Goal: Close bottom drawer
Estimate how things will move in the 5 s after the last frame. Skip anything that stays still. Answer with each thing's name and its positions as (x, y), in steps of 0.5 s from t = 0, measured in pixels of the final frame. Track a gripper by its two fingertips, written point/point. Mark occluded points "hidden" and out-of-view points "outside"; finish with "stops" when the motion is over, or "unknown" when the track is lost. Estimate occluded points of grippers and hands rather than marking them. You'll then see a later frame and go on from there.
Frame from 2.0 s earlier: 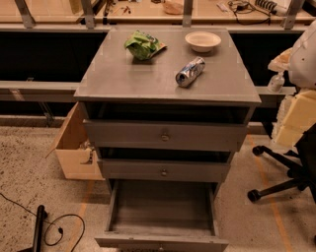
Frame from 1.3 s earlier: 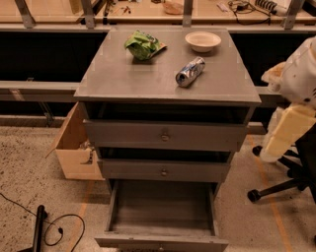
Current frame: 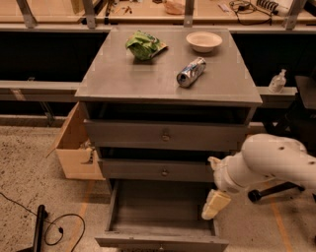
robot gripper with yellow padded fingers: (209, 159)/(205, 217) (209, 157)/(203, 213) (207, 161)/(200, 216) (202, 176)/(195, 225) (197, 188)/(191, 232) (193, 196)/(187, 236) (190, 205)/(185, 236) (186, 223)/(185, 236) (185, 231)/(185, 237) (186, 235)/(185, 240) (184, 240)/(183, 245)

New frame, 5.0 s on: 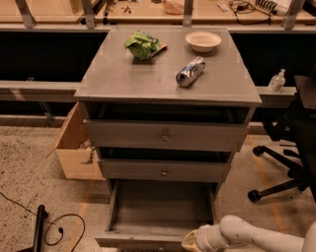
robot gripper with yellow padded fingers: (184, 240)/(183, 245) (180, 243)/(179, 248) (178, 246)/(177, 250) (176, 247)/(175, 250) (176, 246)/(175, 250) (176, 246)/(175, 250) (176, 245)/(175, 250) (177, 243)/(176, 248) (177, 240)/(176, 245) (177, 240)/(176, 244) (177, 238)/(176, 242)

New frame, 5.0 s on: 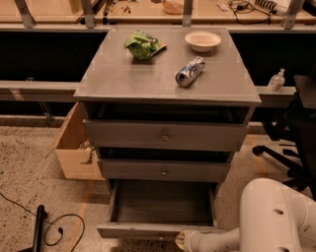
robot gripper with yellow padded fingers: (177, 238)/(176, 242) (177, 237)/(176, 241) (178, 237)/(177, 241) (178, 237)/(177, 241) (178, 237)/(177, 241) (178, 237)/(177, 241) (178, 237)/(177, 241) (179, 237)/(178, 241) (181, 242)/(179, 246) stops

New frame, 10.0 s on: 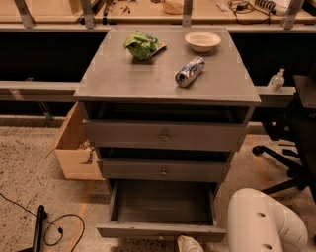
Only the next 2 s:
robot gripper with yellow padded fingers: (180, 237)/(178, 241) (180, 237)/(178, 241) (185, 238)/(183, 242) (192, 240)/(189, 244) (199, 242)/(196, 247)

